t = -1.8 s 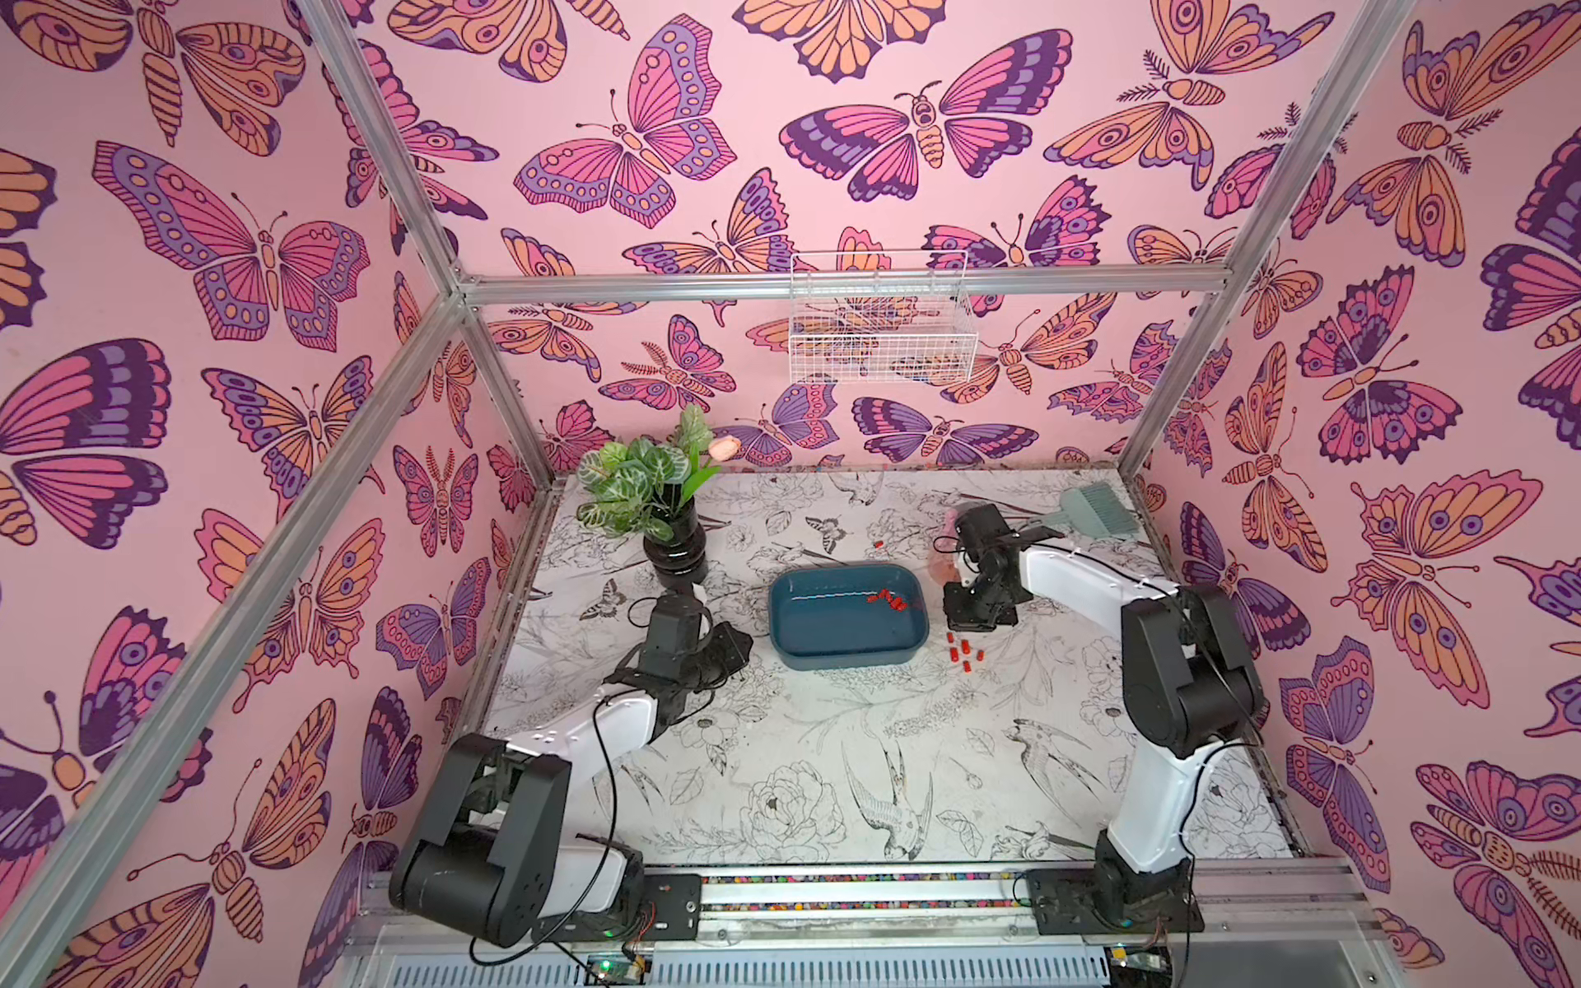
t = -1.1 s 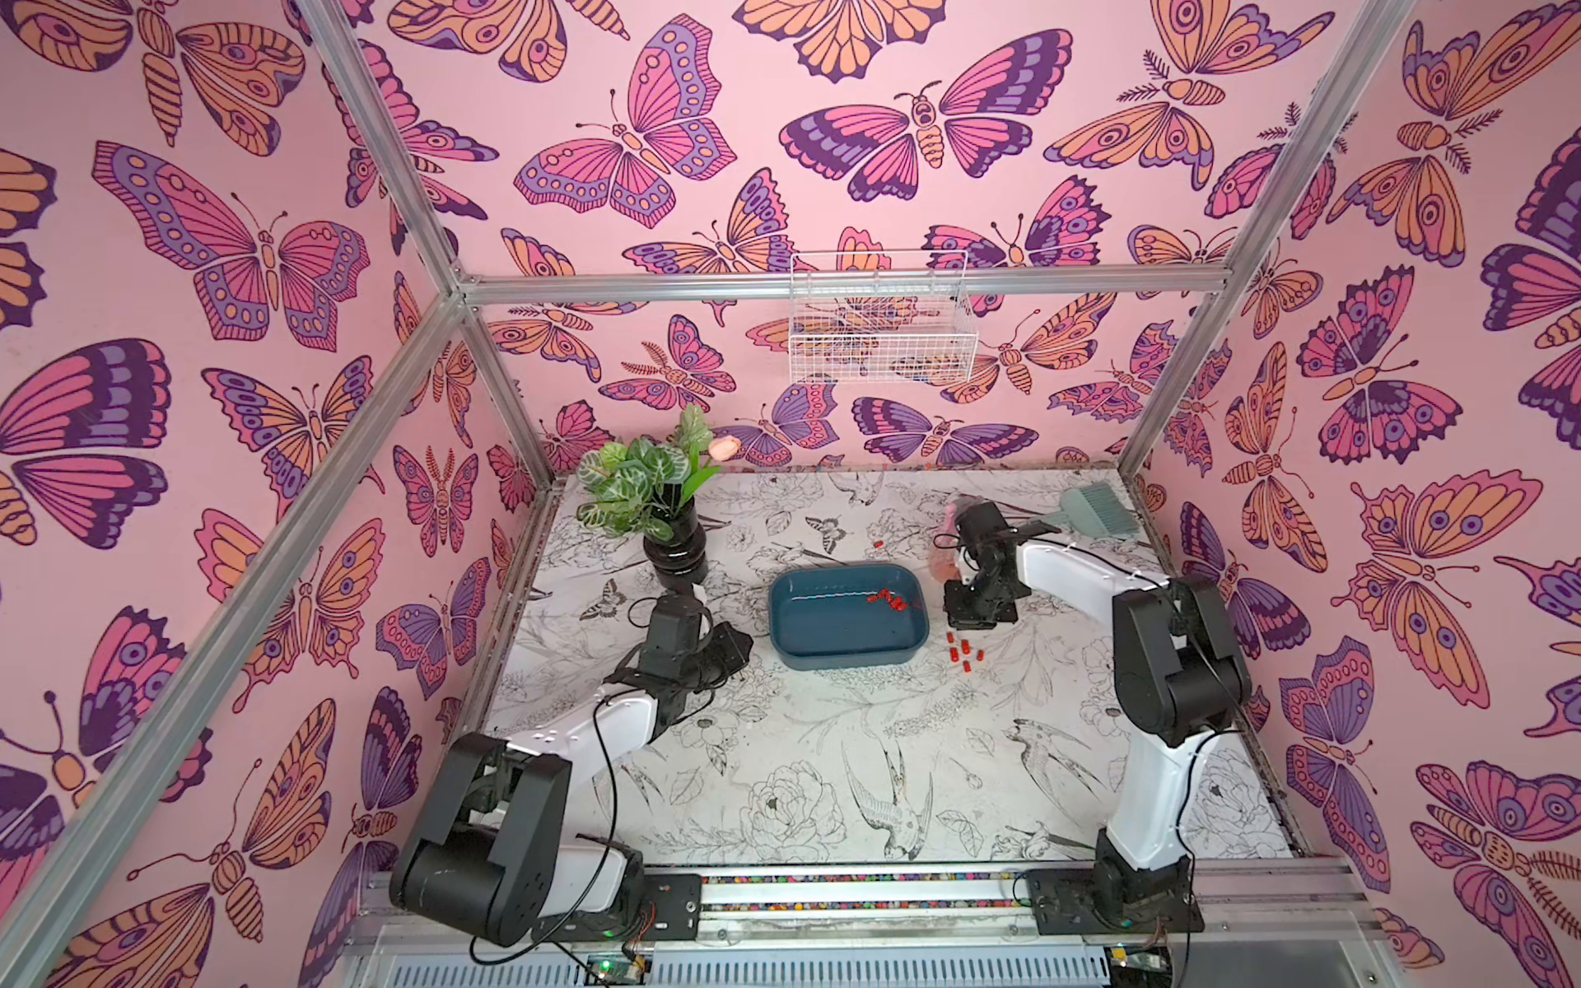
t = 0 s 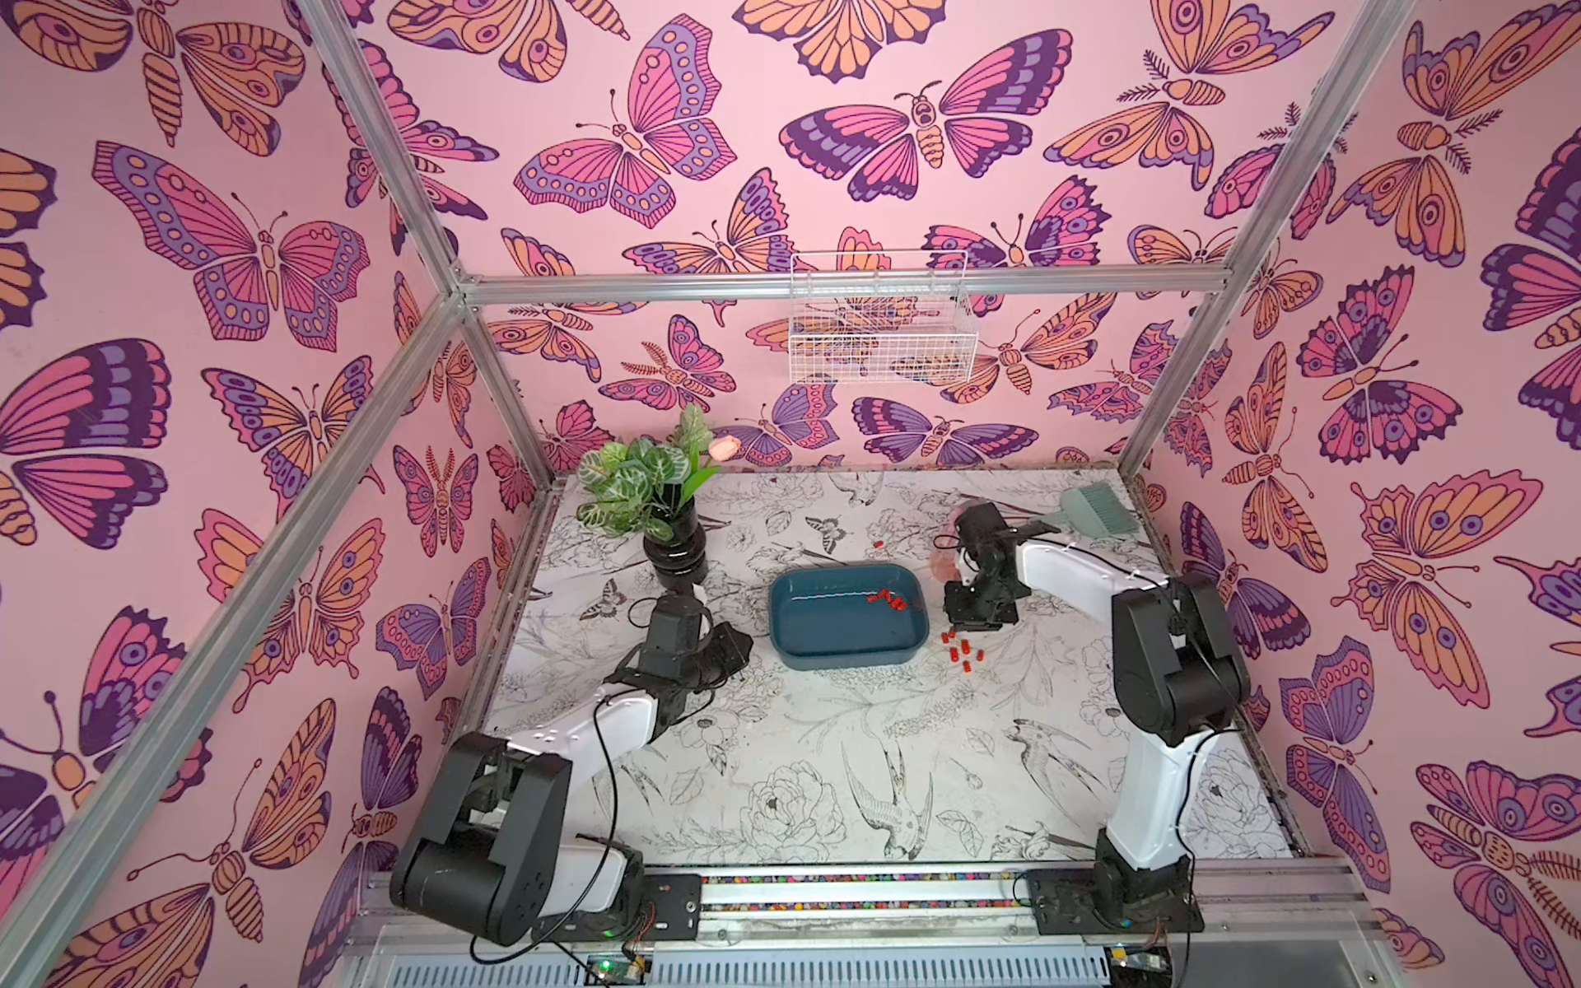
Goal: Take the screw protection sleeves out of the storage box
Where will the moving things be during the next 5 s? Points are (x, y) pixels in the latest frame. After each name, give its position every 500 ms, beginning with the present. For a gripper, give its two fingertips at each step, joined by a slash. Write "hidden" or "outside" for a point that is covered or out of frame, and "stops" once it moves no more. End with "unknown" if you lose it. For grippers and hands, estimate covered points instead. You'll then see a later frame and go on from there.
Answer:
robot's right gripper: (955, 628)/(966, 628) (962, 605)/(978, 606) (930, 590)/(947, 589) (884, 601)/(901, 599) (867, 598)/(887, 596) (860, 597)/(879, 595) (859, 599)/(879, 598) (861, 599)/(871, 598) (863, 597)/(866, 597) (871, 597)/(873, 597) (882, 596)/(885, 595)

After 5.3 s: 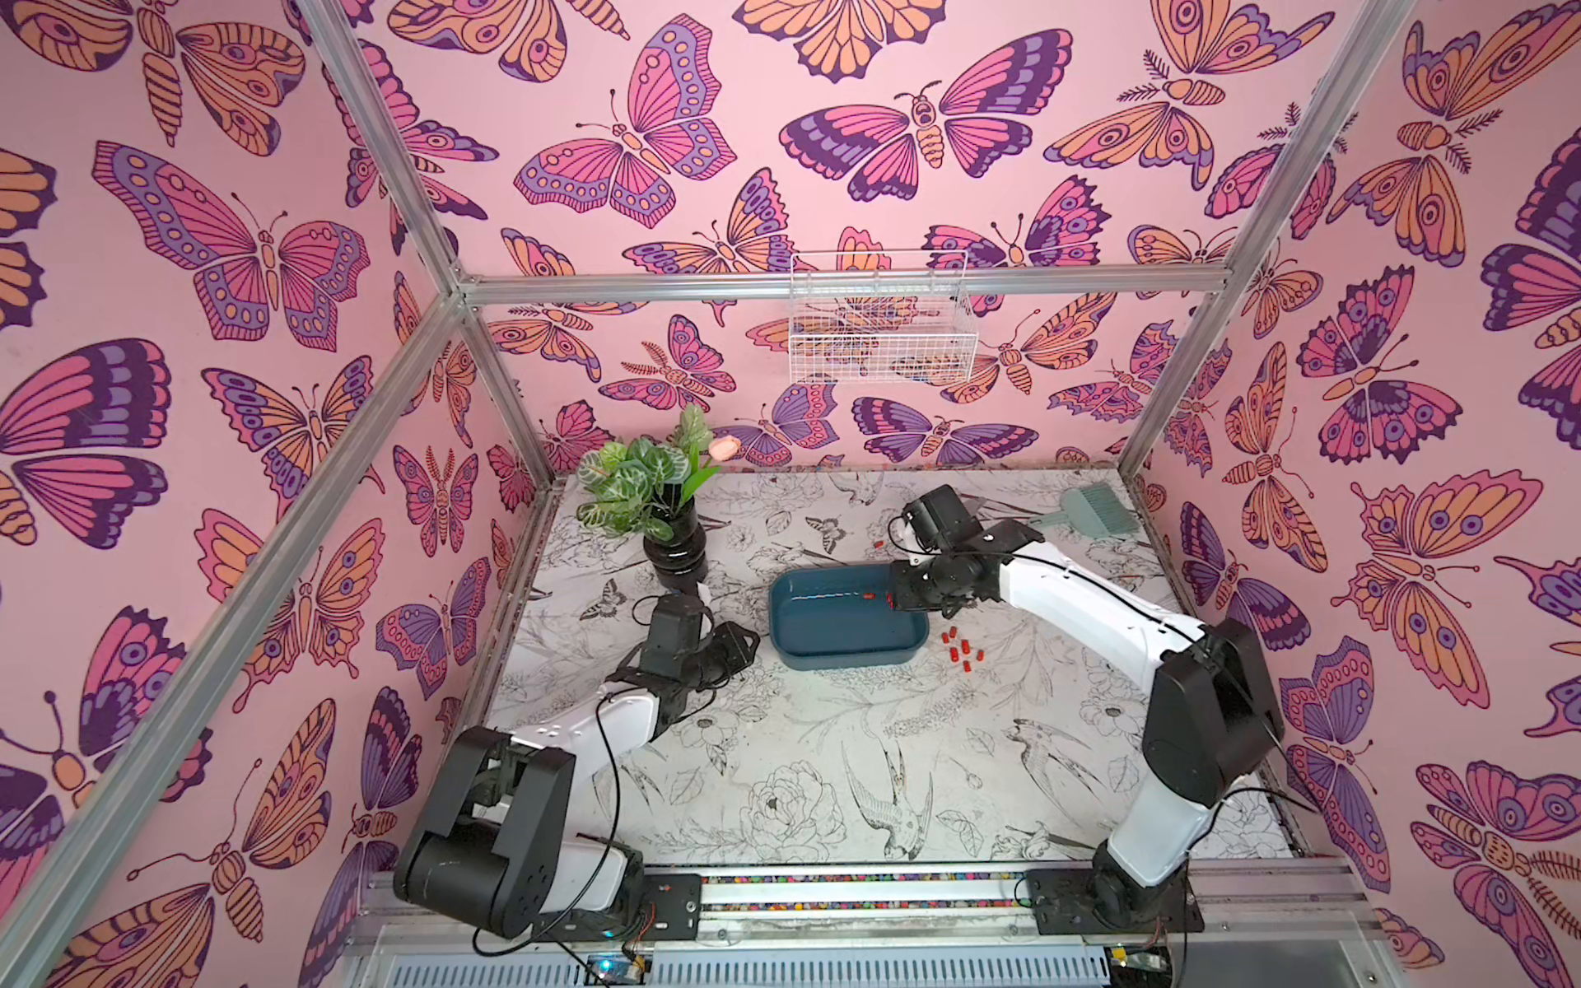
robot's right gripper: (896, 598)/(898, 598) (951, 625)/(953, 625) (982, 650)/(983, 650) (980, 663)/(983, 663) (975, 661)/(978, 661) (970, 656)/(976, 657) (969, 651)/(985, 653) (951, 597)/(969, 599) (896, 579)/(915, 579) (864, 582)/(884, 581) (856, 587)/(875, 585)

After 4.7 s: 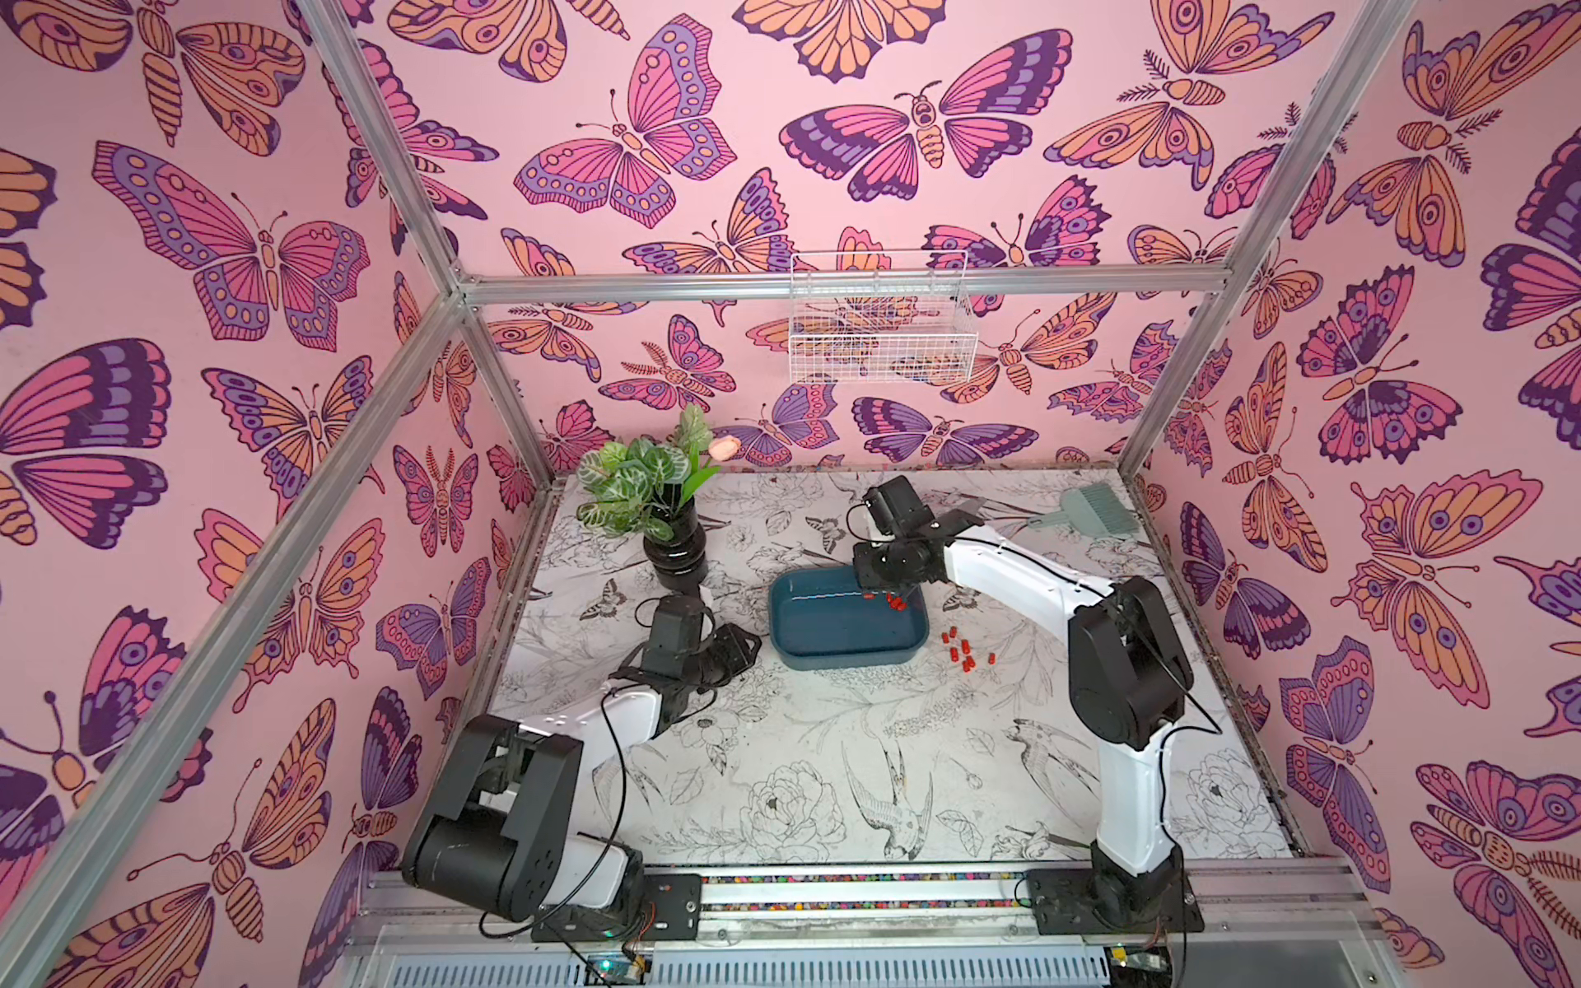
robot's right gripper: (855, 573)/(875, 572) (851, 596)/(870, 594) (853, 594)/(875, 592) (858, 599)/(881, 597) (857, 601)/(880, 599) (856, 598)/(876, 596) (858, 594)/(871, 593) (867, 601)/(875, 601) (875, 588)/(883, 587) (921, 602)/(929, 602) (969, 606)/(977, 607)

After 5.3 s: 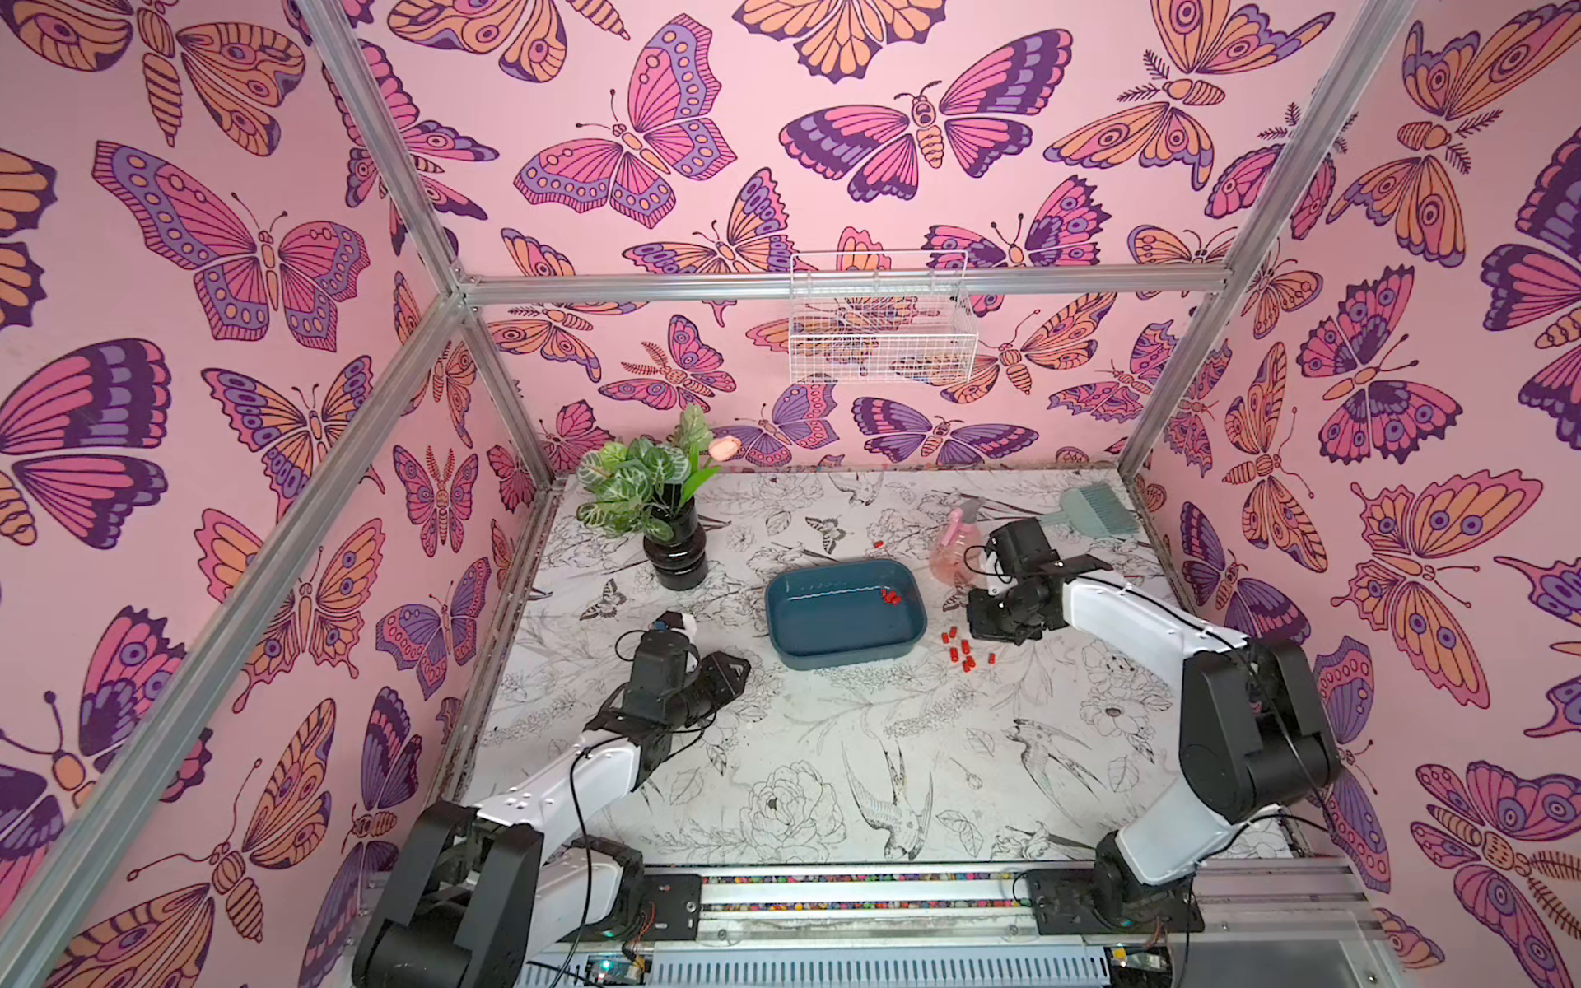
robot's left gripper: (734, 674)/(747, 665) (734, 673)/(747, 664) (734, 673)/(747, 664) (734, 673)/(747, 664) (734, 675)/(746, 666) (733, 671)/(746, 663) (767, 623)/(782, 617) (839, 604)/(856, 600) (856, 592)/(874, 589) (856, 603)/(876, 601) (865, 601)/(883, 600)
robot's right gripper: (972, 629)/(979, 630) (976, 642)/(983, 643) (977, 646)/(984, 647) (977, 648)/(985, 648) (976, 650)/(987, 651) (973, 647)/(990, 647) (947, 608)/(971, 613) (910, 599)/(932, 605) (895, 605)/(914, 611) (907, 610)/(925, 617) (946, 591)/(967, 596)

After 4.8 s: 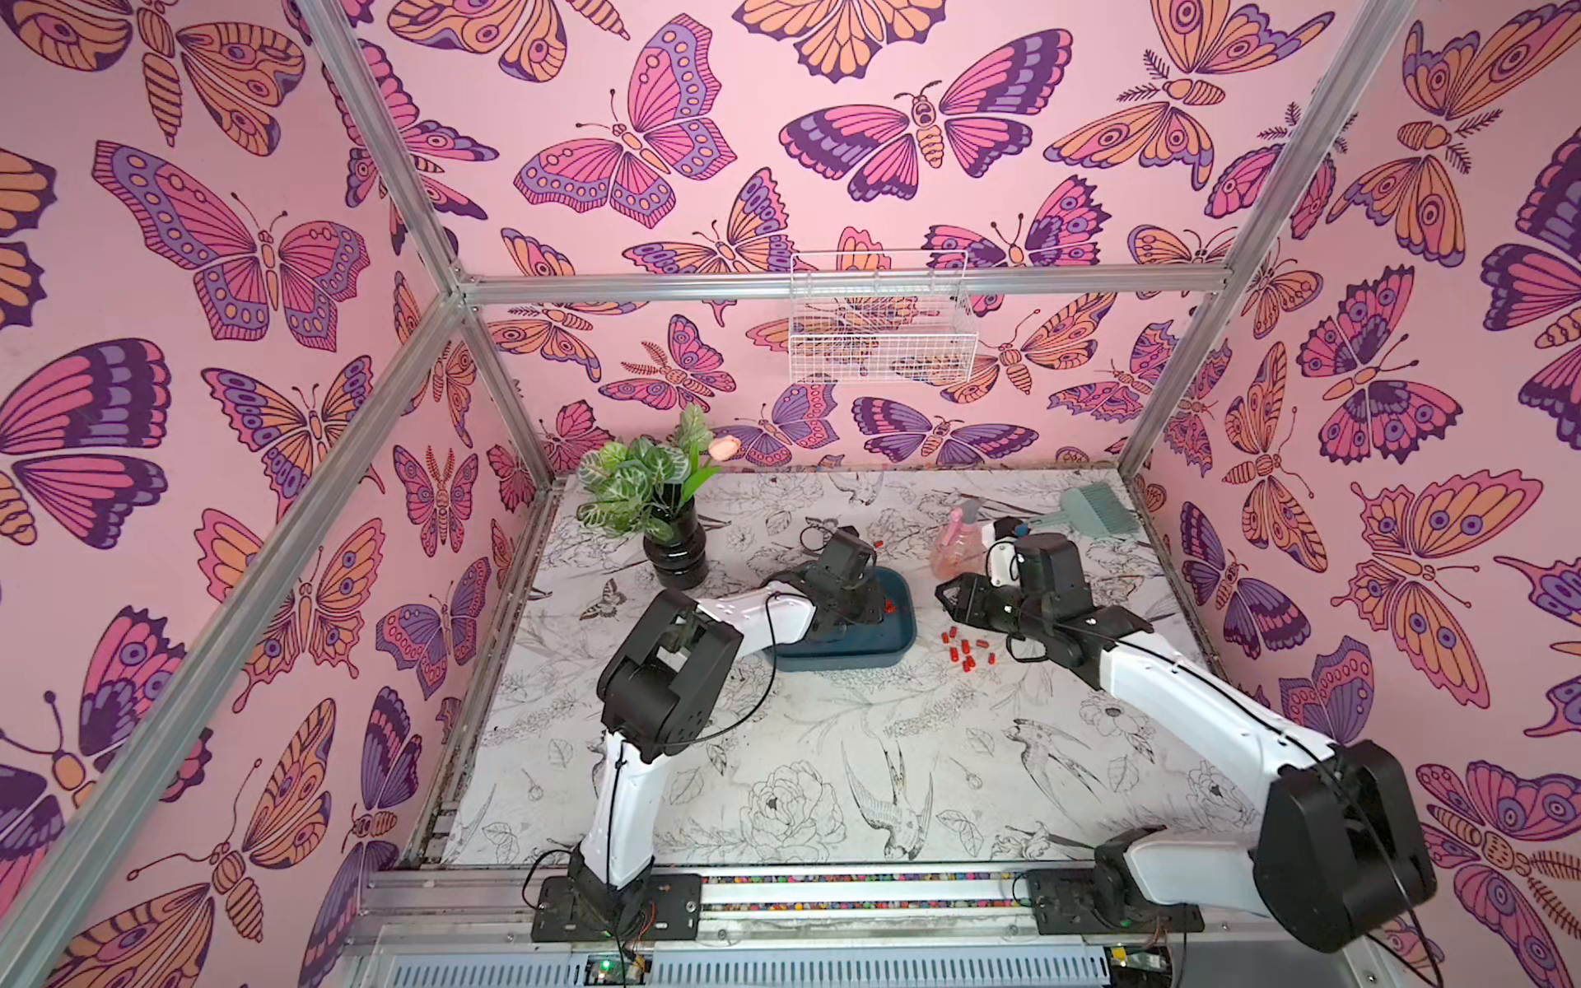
robot's left gripper: (866, 604)/(886, 602) (864, 607)/(879, 606) (871, 603)/(884, 602) (875, 601)/(889, 600) (875, 599)/(883, 598) (877, 599)/(879, 599) (872, 611)/(874, 611) (865, 622)/(867, 622) (870, 615)/(872, 615) (896, 606)/(899, 606) (934, 612)/(938, 613)
robot's right gripper: (937, 591)/(957, 596) (947, 592)/(968, 597) (947, 593)/(968, 598) (947, 592)/(967, 597) (945, 593)/(964, 598) (944, 594)/(963, 598) (945, 593)/(964, 597) (947, 592)/(966, 597) (951, 593)/(970, 597) (1002, 590)/(1022, 597) (1028, 597)/(1047, 608)

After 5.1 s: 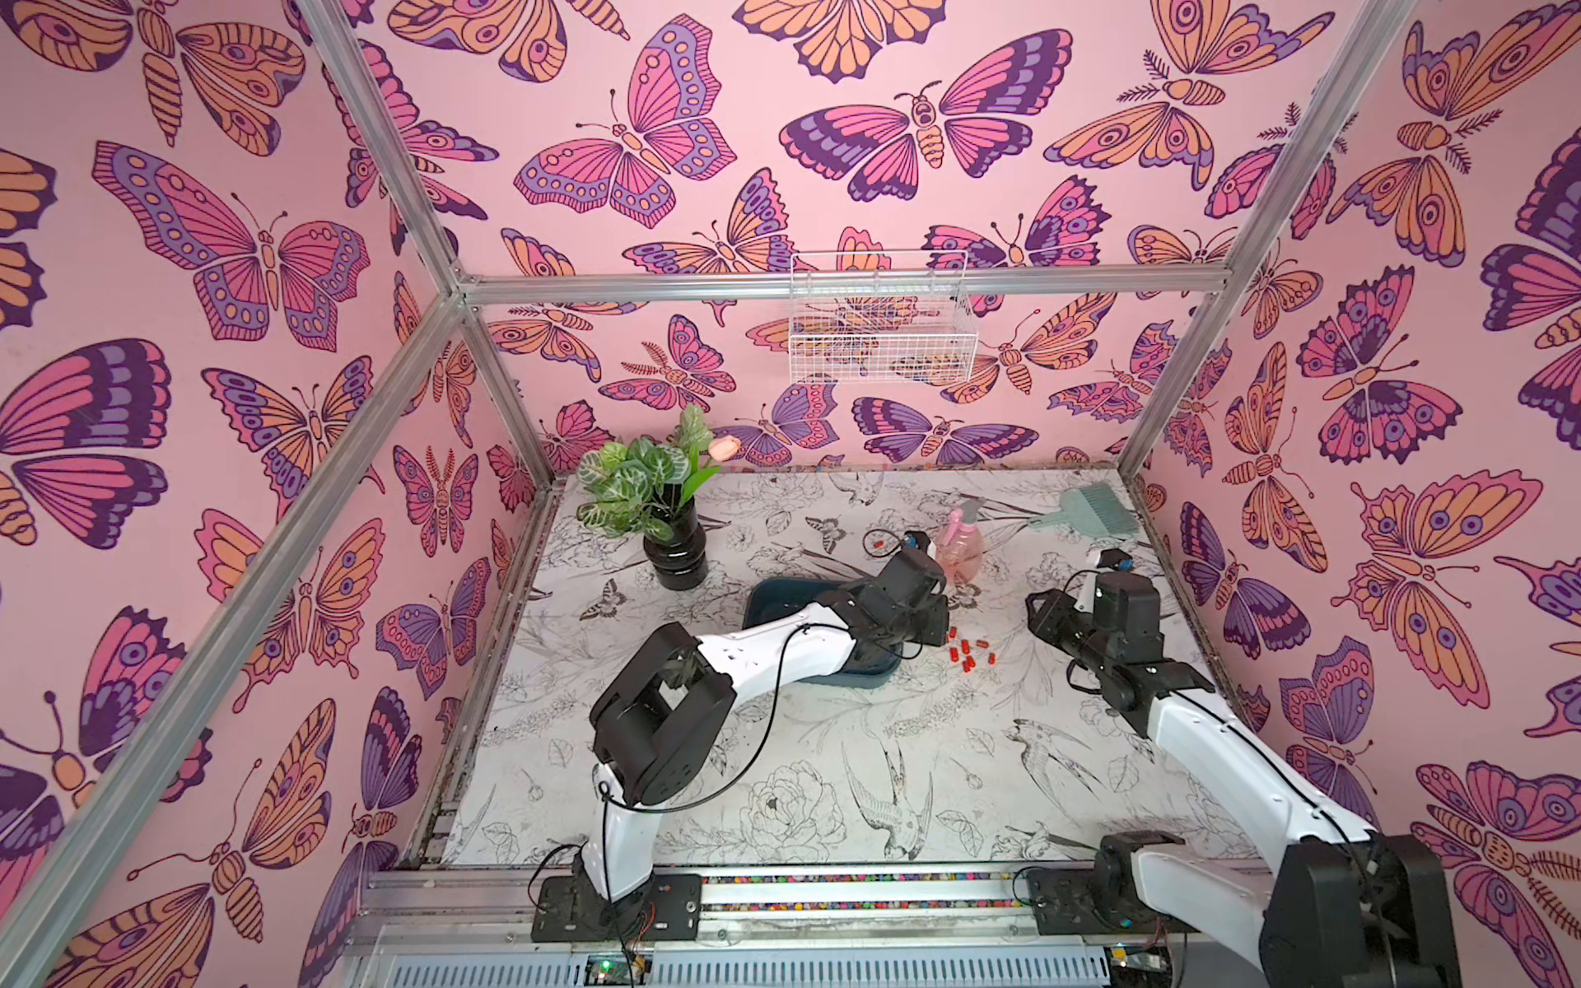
robot's left gripper: (937, 613)/(941, 613) (953, 621)/(959, 621) (963, 629)/(968, 630) (956, 639)/(962, 641) (954, 639)/(965, 641) (961, 642)/(975, 647) (899, 611)/(917, 616) (814, 591)/(835, 591) (851, 627)/(869, 628) stops
robot's right gripper: (1028, 598)/(1048, 609) (1028, 597)/(1047, 608) (1027, 597)/(1045, 608) (1026, 597)/(1045, 608) (1026, 597)/(1043, 608) (1025, 597)/(1043, 608) (1001, 597)/(1020, 606) (927, 611)/(947, 617) (911, 612)/(932, 616) (930, 610)/(950, 616) (944, 604)/(964, 611)

